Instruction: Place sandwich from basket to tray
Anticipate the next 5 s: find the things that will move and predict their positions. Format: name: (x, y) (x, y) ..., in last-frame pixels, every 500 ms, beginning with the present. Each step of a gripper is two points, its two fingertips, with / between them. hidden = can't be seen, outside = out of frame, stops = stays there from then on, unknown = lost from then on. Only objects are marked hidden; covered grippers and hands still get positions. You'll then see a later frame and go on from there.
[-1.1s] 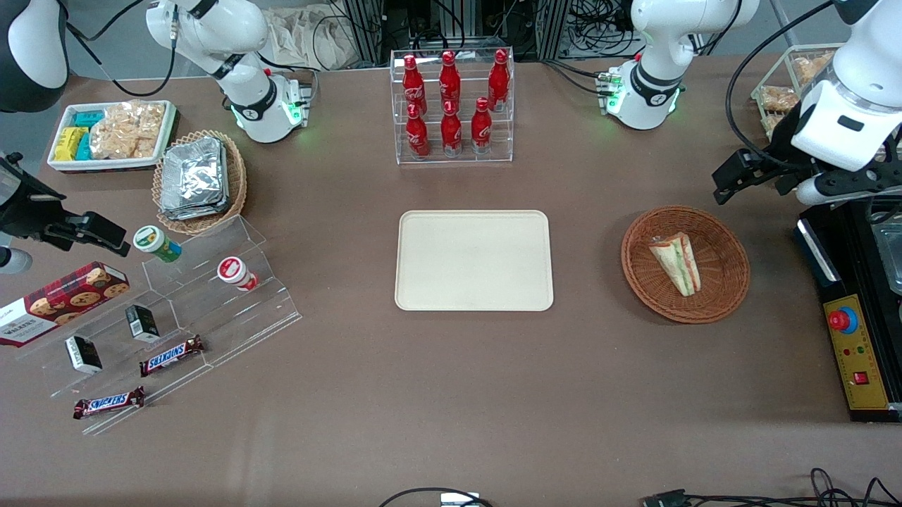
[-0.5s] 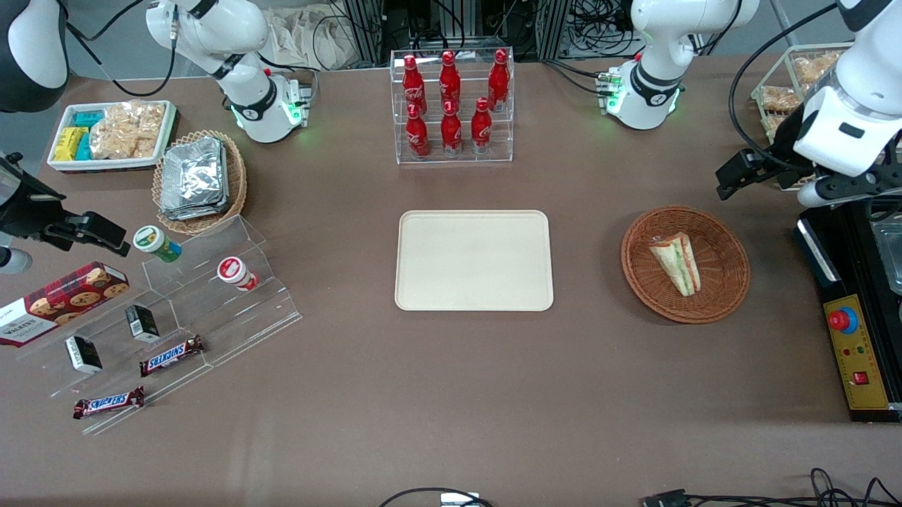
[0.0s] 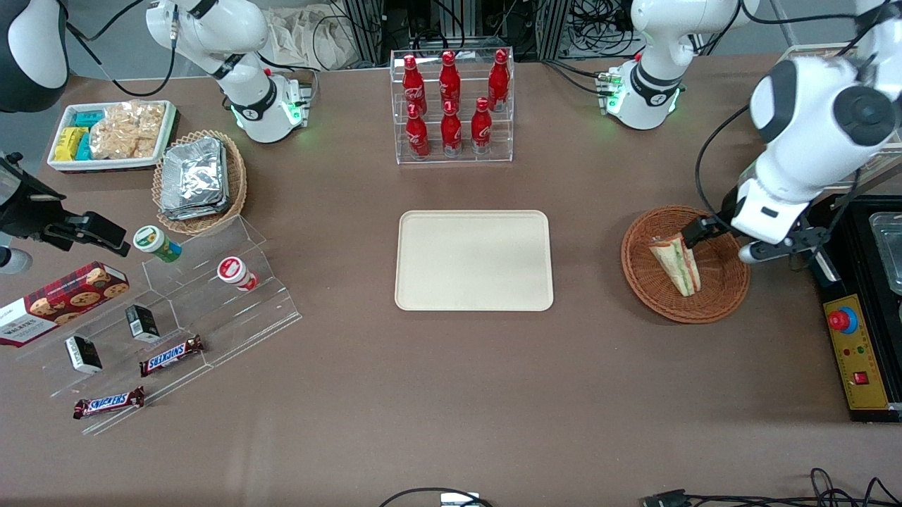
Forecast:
wrapped triangular sandwich: (678, 263) (678, 263) (678, 264) (683, 264) (710, 242) (726, 206) (631, 227) (536, 248) (529, 272) stops
gripper: (689, 243)/(732, 232) (664, 252)/(699, 241) (656, 254)/(687, 245) (671, 254)/(684, 250) (710, 226)/(718, 224) (724, 179)/(734, 178) (572, 158)/(583, 158) (530, 221)/(539, 221) (523, 251)/(532, 251) (513, 252)/(536, 253) (529, 233)/(573, 228)

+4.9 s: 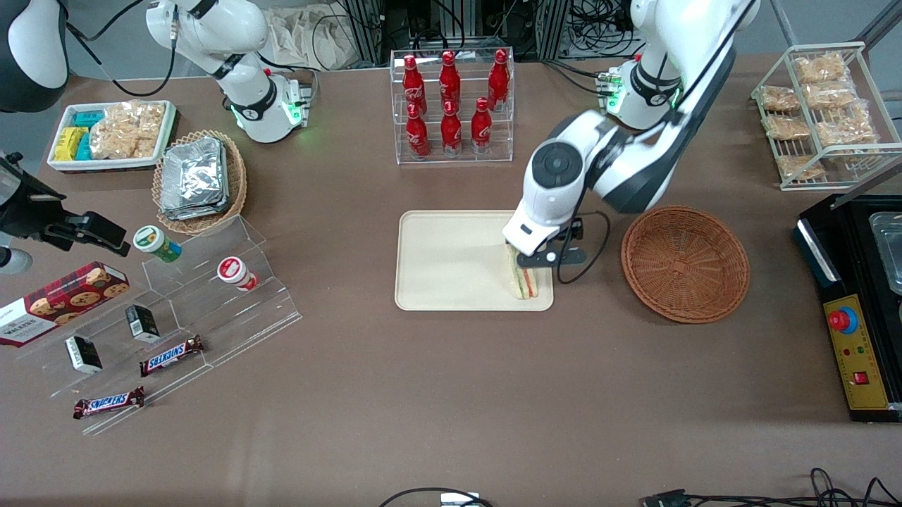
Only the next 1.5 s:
gripper: (522, 244)/(562, 241) (578, 204)/(630, 191) (693, 193)/(747, 181) (742, 186)/(795, 174)

